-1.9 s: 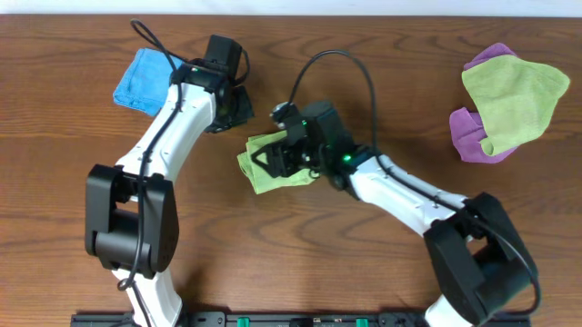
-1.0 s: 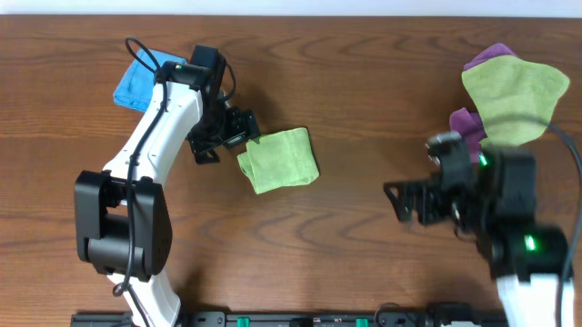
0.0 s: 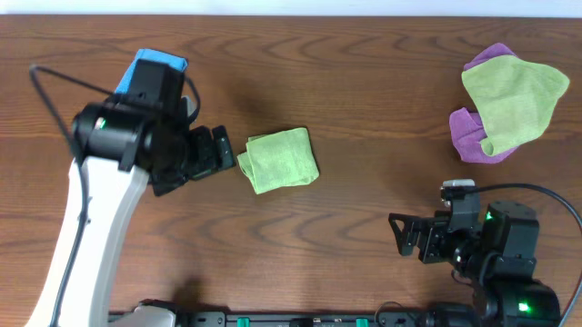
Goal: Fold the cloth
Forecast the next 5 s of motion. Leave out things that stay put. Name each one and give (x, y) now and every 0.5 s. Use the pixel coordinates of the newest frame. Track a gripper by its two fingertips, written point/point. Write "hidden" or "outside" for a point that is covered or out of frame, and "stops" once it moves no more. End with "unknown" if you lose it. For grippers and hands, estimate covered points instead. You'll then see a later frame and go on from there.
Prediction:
folded green cloth: (279, 160) (279, 160) (279, 160) (279, 160) (286, 157) (284, 146) (250, 92) (176, 38) (161, 49) (151, 60) (151, 68)
robot's left gripper: (188, 176)/(233, 158) (202, 206)/(238, 180) (226, 206)/(249, 176) (238, 196)/(255, 166) (257, 180)/(271, 153) (272, 166)/(273, 165) (238, 74)/(238, 73) (152, 33)/(152, 32) (137, 40)/(137, 39) (141, 61)/(145, 49) (139, 93)/(158, 63)

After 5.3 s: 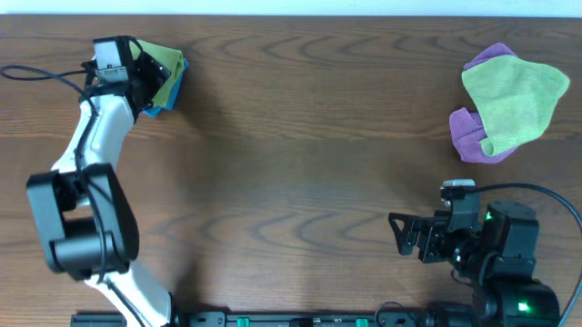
robot's left gripper: (132, 101)/(156, 70) (113, 103)/(142, 70) (112, 154)/(151, 123) (104, 199)/(152, 171) (91, 246)/(150, 226) (110, 238)/(162, 223) (136, 229)/(183, 221) (145, 231)/(191, 228) (152, 231)/(198, 234) stops
robot's right gripper: (391, 216)/(433, 214) (391, 216)/(433, 214) (391, 216)/(433, 214) (391, 216)/(433, 214) (391, 216)/(433, 214) (391, 216)/(433, 214) (391, 216)/(433, 214) (391, 216)/(433, 214) (391, 216)/(433, 214) (391, 216)/(433, 214) (401, 216)/(447, 215)

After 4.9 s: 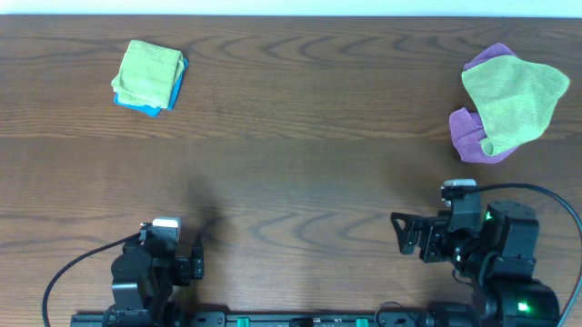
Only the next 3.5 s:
robot's right gripper: (394, 215)/(437, 213) (414, 227)/(463, 228) (403, 233)/(450, 229) stops

